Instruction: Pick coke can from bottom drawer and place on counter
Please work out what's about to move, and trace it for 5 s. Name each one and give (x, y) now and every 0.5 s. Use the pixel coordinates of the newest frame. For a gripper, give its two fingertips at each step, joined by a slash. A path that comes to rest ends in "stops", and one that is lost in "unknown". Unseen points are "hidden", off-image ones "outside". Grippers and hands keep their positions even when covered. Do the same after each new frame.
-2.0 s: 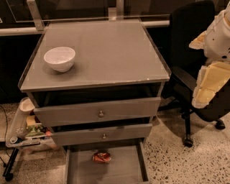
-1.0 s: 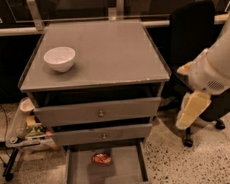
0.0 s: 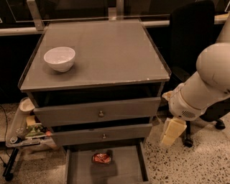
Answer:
robot gripper: (164, 146)/(162, 96) (146, 160)/(148, 114) (134, 167)/(139, 126) (131, 169)/(136, 129) (122, 174)/(129, 138) (119, 176)/(127, 142) (116, 177)/(123, 145) (115, 173)/(122, 143) (114, 170)/(121, 142) (112, 169)/(120, 142) (110, 170)/(118, 144)

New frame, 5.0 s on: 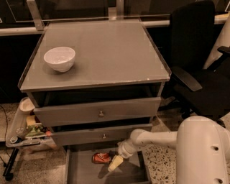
robot gripper: (110, 170)/(118, 144) (106, 173)/(115, 148) (104, 174)/(113, 149) (102, 174)/(112, 149) (101, 172)/(110, 148) (100, 171)/(109, 147) (98, 171)/(108, 147) (98, 172)/(107, 149) (96, 174)/(106, 151) (97, 170)/(104, 154) (97, 167)/(102, 156)

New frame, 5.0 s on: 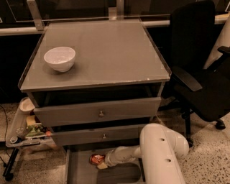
red coke can: (98, 160) (98, 160) (97, 161) (98, 159) (100, 154) (104, 151) (107, 149) (118, 155) (123, 161) (126, 164) (125, 159)
robot gripper: (97, 167)/(102, 156) (97, 167)/(102, 156) (97, 168)/(102, 157) (98, 166)/(103, 155) (99, 162)/(105, 150) (102, 159)/(109, 148) (105, 157)/(113, 146) (114, 163)/(126, 154) (119, 170)/(133, 162) (122, 173)/(137, 165) (120, 169)/(136, 161)

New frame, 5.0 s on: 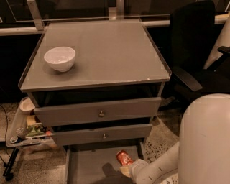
red coke can: (125, 159) (124, 153) (124, 151) (129, 146) (134, 141) (135, 136) (137, 133) (138, 124) (138, 119) (139, 99) (137, 84)
robot gripper: (120, 169)/(136, 161) (120, 162)/(135, 154) (120, 160)/(135, 151) (123, 155)/(140, 147) (127, 151)/(146, 142) (128, 145)/(147, 137) (129, 142)/(149, 134) (130, 134)/(151, 124) (129, 129)/(151, 118) (130, 110)/(153, 98) (128, 95)/(151, 84)

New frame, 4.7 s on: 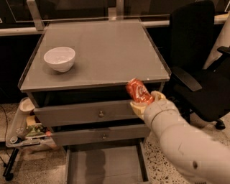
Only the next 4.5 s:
red coke can: (140, 93) (135, 80) (131, 68) (125, 58) (114, 56) (112, 56) (109, 56) (107, 55) (108, 55) (110, 55)
robot gripper: (131, 103)/(154, 92) (127, 91)/(149, 80) (123, 79)/(145, 67) (117, 70)/(139, 58) (109, 67)/(128, 54) (107, 66)/(126, 53) (105, 66)/(123, 53) (103, 65)/(121, 52) (104, 65)/(122, 51) (105, 64)/(123, 50)

